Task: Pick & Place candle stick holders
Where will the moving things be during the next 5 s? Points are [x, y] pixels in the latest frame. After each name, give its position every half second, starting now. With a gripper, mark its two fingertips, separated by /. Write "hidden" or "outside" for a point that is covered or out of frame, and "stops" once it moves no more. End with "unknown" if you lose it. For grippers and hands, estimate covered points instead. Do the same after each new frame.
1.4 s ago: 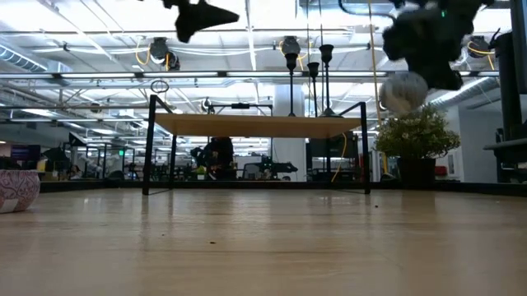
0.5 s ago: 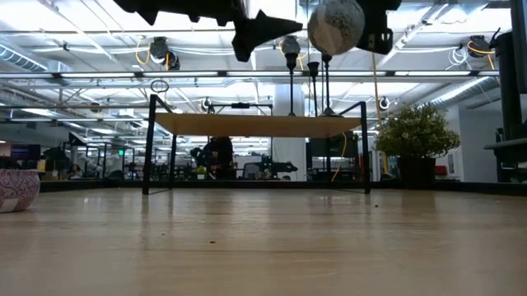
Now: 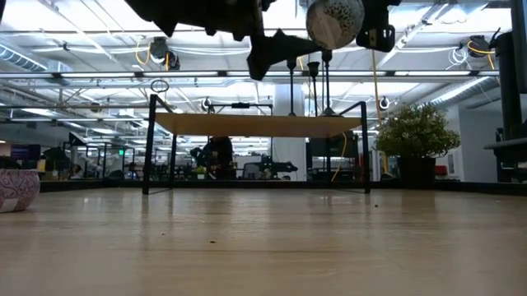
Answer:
grey patterned round candle holder: [335, 21] [331, 21] [326, 21] [320, 22] [310, 24] [308, 28] [303, 25] [300, 32] [297, 39] [278, 47] [235, 58]
robot's left gripper: [321, 45]/outside [337, 44]/outside [337, 45]/outside [335, 52]/outside [326, 64]/outside [331, 61]/outside [328, 65]/[335, 8] [328, 61]/[334, 16] [326, 65]/[332, 21] [312, 70]/[321, 33] [233, 67]/[251, 60]
robot's right gripper: [336, 42]/[336, 42] [339, 47]/[339, 47] [329, 45]/[329, 45] [319, 46]/[319, 46] [313, 48]/[313, 48] [311, 49]/[311, 49] [307, 46]/[307, 46] [307, 47]/[307, 47] [308, 44]/[309, 48] [341, 31]/[343, 36] [366, 40]/[368, 44]

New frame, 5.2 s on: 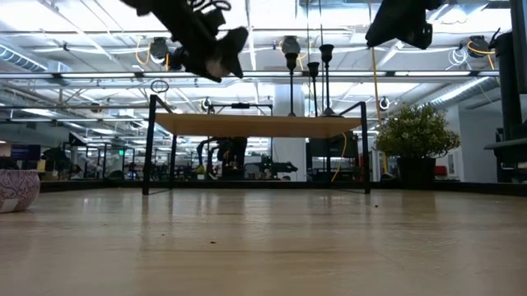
grey patterned round candle holder: [218, 62] [210, 86] [202, 110] [201, 114] [201, 114] [199, 115] [197, 115] [194, 116] stops
robot's left gripper: [223, 80]/[243, 75] [199, 104]/[220, 102] [201, 116]/[224, 114] [205, 111]/[226, 111] [219, 80]/[236, 73] [223, 92]/[226, 90] [214, 103]/[215, 103] [208, 107]/[208, 107] [221, 89]/[222, 88] [206, 13]/[207, 12] [102, 33]/[103, 31]
robot's right gripper: [368, 41]/[369, 46] [378, 39]/[379, 44] [378, 37]/[379, 42] [373, 31]/[374, 36] stops

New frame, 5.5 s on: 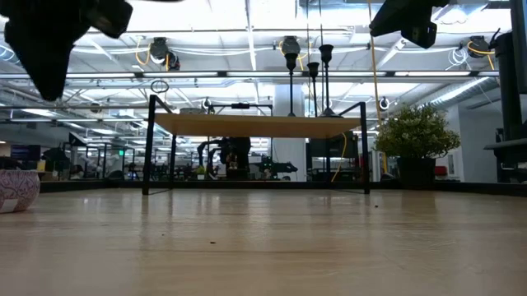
pink patterned round candle holder: [10, 191] [10, 191] [10, 191] [13, 191] [20, 187] [28, 181] [43, 165] [103, 105] [177, 64] [189, 86] [188, 104]
robot's left gripper: [49, 102]/[54, 99] [36, 134]/[30, 138] [14, 153]/[3, 154] [22, 176]/[10, 177] [36, 187]/[31, 187] [46, 186]/[45, 186] [46, 185]/[45, 185] [110, 123]/[110, 122] [176, 69]/[176, 69] [181, 95]/[181, 95] [182, 104]/[182, 104]

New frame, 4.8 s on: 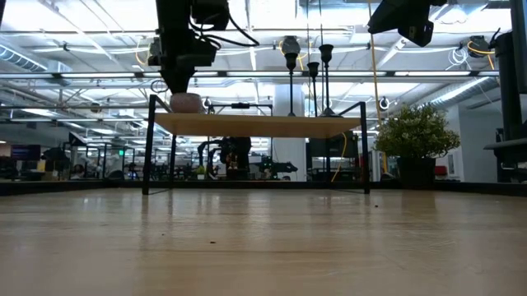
robot's left gripper: [181, 103]/[181, 103] [186, 104]/[186, 104] [187, 104]/[188, 104] [184, 94]/[189, 94] [201, 52]/[204, 50] [172, 37]/[174, 31] [135, 41]/[135, 36] [114, 50]/[114, 44] [110, 55]/[109, 48] stops
robot's right gripper: [369, 27]/[370, 32] [369, 27]/[370, 32] [369, 27]/[370, 32] [370, 27]/[370, 32] [457, 10]/[454, 18] outside outside outside outside outside outside

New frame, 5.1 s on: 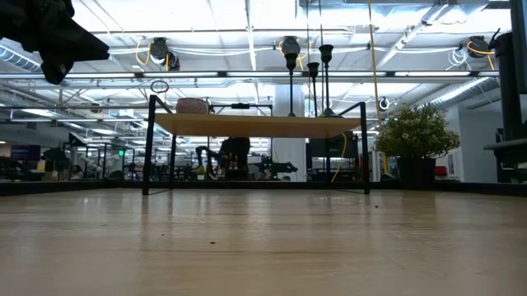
white speckled round candle holder: hidden hidden hidden hidden hidden [311, 28] [300, 2] [282, 4] [243, 22] [235, 31] [236, 37]
robot's left gripper: [111, 56]/[109, 49] [110, 56]/[109, 50] [110, 56]/[109, 50] [137, 0]/outside outside outside outside outside [187, 6]/outside [217, 15]/[223, 12] [226, 30]/[233, 23]
robot's right gripper: outside outside outside outside [434, 100]/[434, 100] [324, 40]/[324, 40] [314, 3]/[314, 3] [291, 3]/[291, 3] [250, 27]/[250, 27] [241, 36]/[241, 36] [244, 43]/[244, 43]

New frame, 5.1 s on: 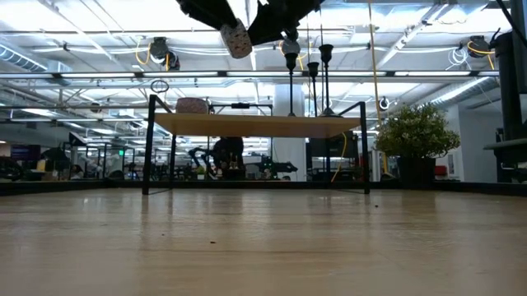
white speckled round candle holder: [236, 39] [238, 40] [239, 41] [241, 44] [242, 44] [242, 44] [242, 49] [242, 62] [247, 98] [247, 107] [247, 107]
robot's left gripper: [230, 33]/[236, 26] [244, 49]/[249, 44] [250, 61]/[253, 56] [253, 63]/[256, 56] [253, 62]/[256, 57] [253, 60]/[258, 56] [246, 61]/[259, 56] [246, 75]/[268, 69] [252, 107]/[275, 103] [252, 74]/[270, 70] [281, 58]/[282, 58]
robot's right gripper: [244, 44]/[244, 44] [242, 42]/[242, 42] [245, 47]/[245, 47] [248, 49]/[248, 49] [250, 52]/[250, 52] [251, 53]/[253, 54] [277, 57]/[280, 58] [312, 51]/[314, 52] [331, 57]/[332, 58] [334, 54]/[335, 55] [351, 55]/[351, 56]

